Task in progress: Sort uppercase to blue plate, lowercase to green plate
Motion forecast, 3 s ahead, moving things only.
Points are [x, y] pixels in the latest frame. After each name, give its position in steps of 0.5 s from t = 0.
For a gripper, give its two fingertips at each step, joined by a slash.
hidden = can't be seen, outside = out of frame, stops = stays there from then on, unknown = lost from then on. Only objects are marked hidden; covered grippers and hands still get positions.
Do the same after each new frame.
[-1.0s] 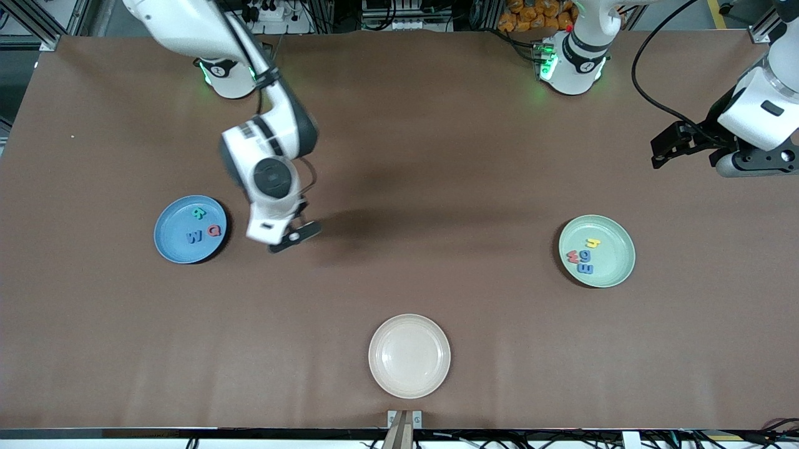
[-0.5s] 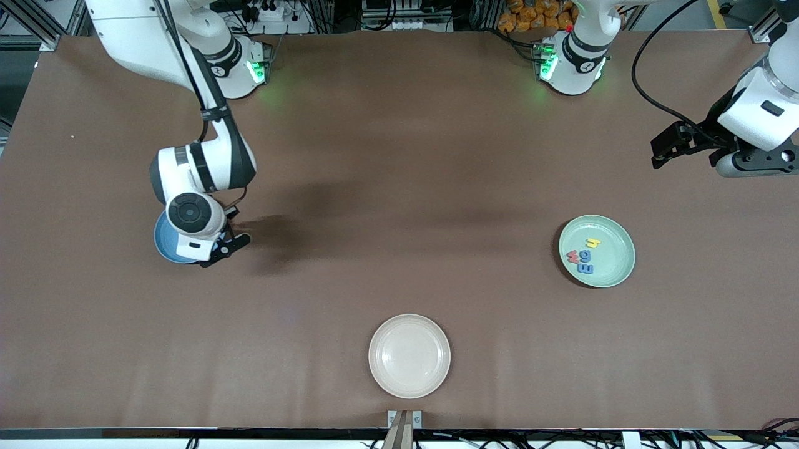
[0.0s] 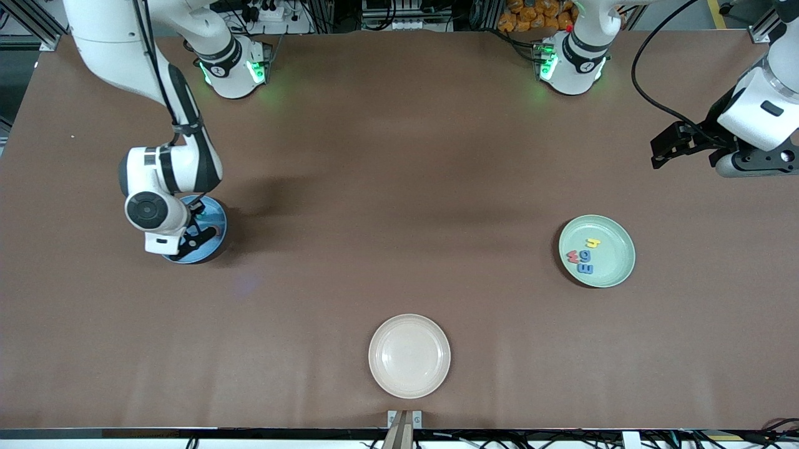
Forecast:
robot's right gripper: [180, 225]/[193, 216] [177, 222]/[194, 211] [166, 231]/[195, 214] [150, 234]/[182, 219] [122, 233]/[159, 219] [111, 204]/[155, 192] [74, 190]/[121, 179]

